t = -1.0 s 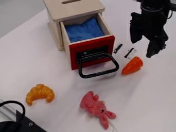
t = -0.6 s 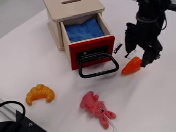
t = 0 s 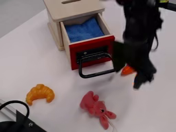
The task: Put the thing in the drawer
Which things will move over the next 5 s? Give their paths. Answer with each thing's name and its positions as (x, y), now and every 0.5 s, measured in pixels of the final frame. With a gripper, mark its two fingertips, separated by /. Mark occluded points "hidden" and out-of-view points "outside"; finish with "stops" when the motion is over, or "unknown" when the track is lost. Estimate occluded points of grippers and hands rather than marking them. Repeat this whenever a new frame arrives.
pink plush bunny: (97, 108) (97, 108) (97, 108) (97, 107) (98, 106) (97, 102) (97, 97) (94, 71) (91, 37) (90, 22) (89, 31)
black robot gripper: (117, 72)/(136, 88) (101, 102)/(120, 121) (90, 105)/(110, 123) (92, 103)/(111, 120) (95, 103)/(107, 114) (96, 98)/(105, 106) (97, 93)/(103, 98) (95, 65)/(99, 70) (92, 31)/(96, 36) (91, 16)/(95, 20) (89, 27)/(94, 31)

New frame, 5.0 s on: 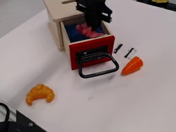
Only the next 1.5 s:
black robot gripper: (89, 27)/(94, 31) (87, 32)/(94, 36) (84, 30)/(98, 36) (82, 20)/(100, 28)

